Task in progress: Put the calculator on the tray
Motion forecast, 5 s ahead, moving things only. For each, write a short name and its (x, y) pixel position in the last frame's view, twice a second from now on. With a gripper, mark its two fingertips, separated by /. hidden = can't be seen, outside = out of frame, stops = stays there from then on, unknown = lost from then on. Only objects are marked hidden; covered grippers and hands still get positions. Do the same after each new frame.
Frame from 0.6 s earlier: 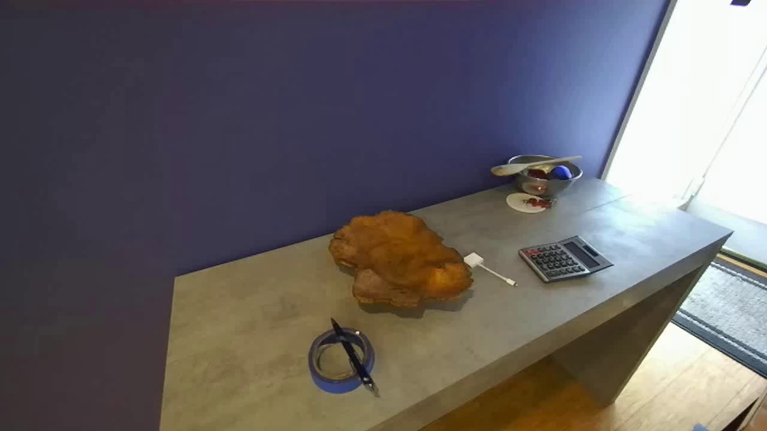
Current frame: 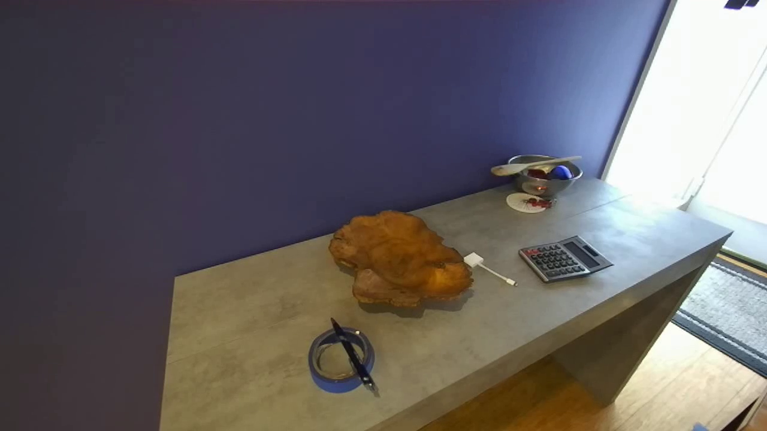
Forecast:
grey calculator: (566, 259) (566, 259) (566, 259) (566, 259) (566, 259) (566, 259) (563, 260) (559, 256) (550, 236) (524, 219) (450, 224)
gripper: (744, 8)/(729, 11) (684, 123)/(676, 114) (672, 188)/(671, 173) (661, 195)/(664, 178) (635, 239)/(638, 220) (612, 259)/(608, 242) (592, 259)/(590, 249) (585, 254)/(585, 251) (575, 226)/(577, 223) (565, 224)/(567, 220) (480, 215)/(479, 211)

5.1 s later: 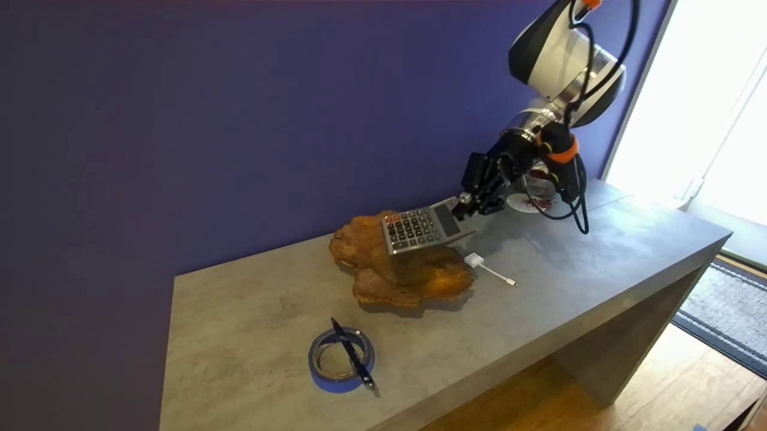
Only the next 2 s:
grey calculator: (425, 227) (416, 233) (409, 239) (411, 244) (418, 243)
wooden tray: (399, 259) (399, 259) (399, 259) (405, 258) (418, 256)
gripper: (462, 223)/(459, 218) (439, 232)/(435, 227) (436, 233)/(432, 229) (443, 240)/(430, 229) (486, 212)/(465, 200)

